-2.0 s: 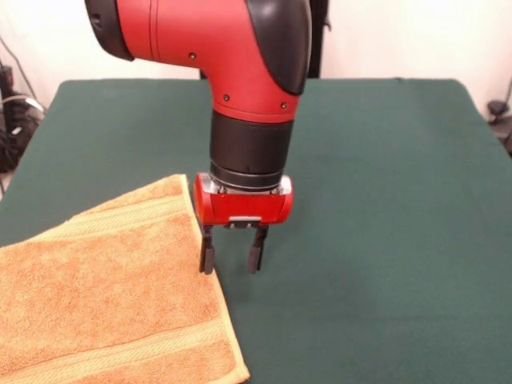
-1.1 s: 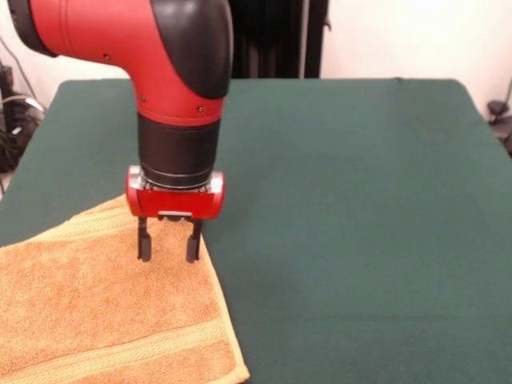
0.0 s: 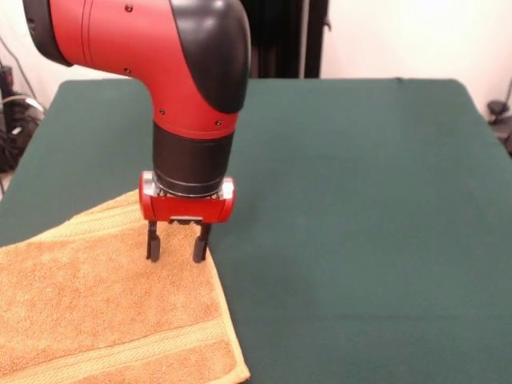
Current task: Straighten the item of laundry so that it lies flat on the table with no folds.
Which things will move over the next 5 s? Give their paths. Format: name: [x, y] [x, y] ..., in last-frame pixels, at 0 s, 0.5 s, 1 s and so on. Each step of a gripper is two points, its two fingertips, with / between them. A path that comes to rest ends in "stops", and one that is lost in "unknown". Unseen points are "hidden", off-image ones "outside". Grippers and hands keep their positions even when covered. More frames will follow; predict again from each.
gripper: [193, 261]/[159, 260] [203, 233]/[171, 232] [211, 197]/[179, 196] [222, 196]/[191, 196] [231, 197]/[204, 198] [218, 195]/[193, 195] [209, 197]/[187, 196] [170, 203]/[150, 201] [150, 200]/[131, 196] [155, 188]/[131, 180] [162, 169]/[135, 158]

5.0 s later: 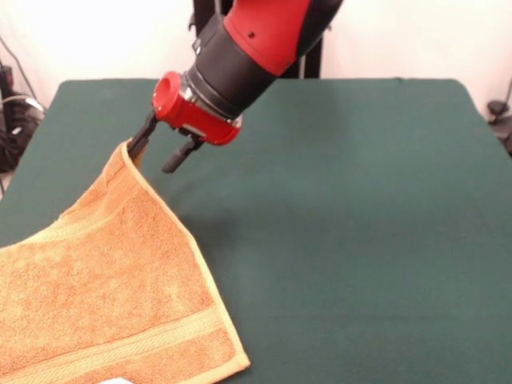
gripper: [163, 168]/[136, 156] [168, 158]/[140, 145] [174, 160]/[147, 147] [174, 168]/[149, 157] [175, 175]/[152, 166] [179, 179]/[156, 171] [178, 183]/[155, 174] [171, 194]/[148, 185] [162, 204]/[143, 195] [158, 207]/[140, 197] [150, 216]/[132, 207]

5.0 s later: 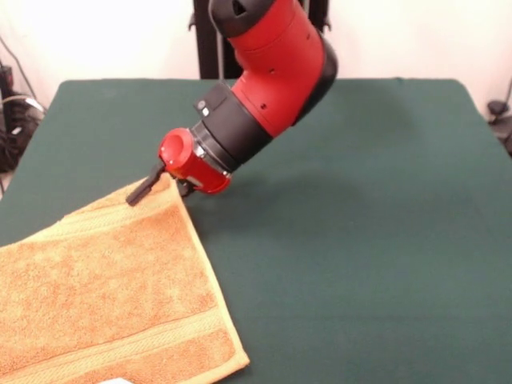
orange towel: [100, 295] [100, 296] [99, 297] [99, 299] [106, 304] [128, 302] [147, 291] [154, 282] [158, 278] [170, 268] [186, 258]
gripper: [150, 216]/[132, 207] [143, 224]/[143, 224] [139, 227]/[139, 227] [143, 230]/[143, 230] [174, 239]/[174, 239] [218, 237]/[218, 237] [241, 220]/[241, 220] [241, 216]/[241, 216] [242, 211]/[242, 211] [256, 203]/[256, 203] [274, 197]/[274, 197]

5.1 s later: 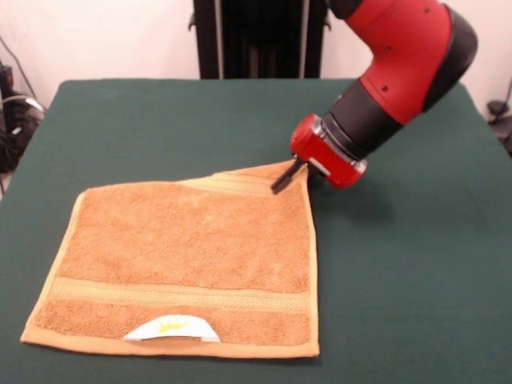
orange towel: [189, 256] [197, 254] [199, 252] [208, 247] [228, 232] [245, 218] [245, 217] [235, 216] [192, 216] [160, 222] [160, 222]
gripper: [281, 197]/[281, 197] [290, 198]/[290, 198] [291, 199]/[291, 199] [296, 198]/[296, 198] [319, 177]/[319, 177] [330, 171]/[330, 171] [350, 186]/[330, 167] [296, 195]/[273, 177] [127, 172]/[106, 152] [42, 150]/[21, 130] [53, 163]/[29, 144]

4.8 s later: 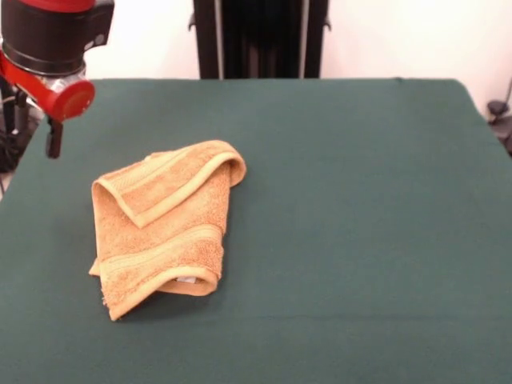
gripper: [45, 153]/[23, 133] [52, 172]/[26, 152] [11, 198]/outside outside [28, 272]/outside [38, 258]/[6, 246] [37, 226]/[3, 214] [44, 206]/[7, 192] [65, 201]/[30, 184] [74, 210]/[45, 191] [76, 217]/[48, 200]

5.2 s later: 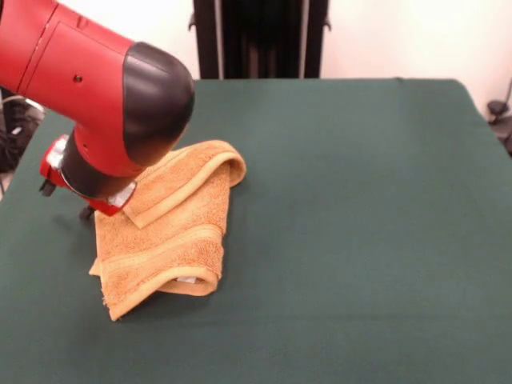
orange towel: [160, 222] [160, 222] [160, 222] [160, 222] [160, 222] [160, 222] [160, 222] [160, 222] [161, 221] [174, 212] [187, 202]
gripper: [76, 216]/[49, 198] [91, 200]/[64, 181] [76, 181]/[47, 159] [70, 178]/[42, 156] [77, 182]/[49, 160] [89, 181]/[62, 161] [100, 200]/[74, 181] [104, 223]/[79, 205] [105, 220]/[80, 202] [119, 208]/[95, 190] [138, 191]/[115, 174]

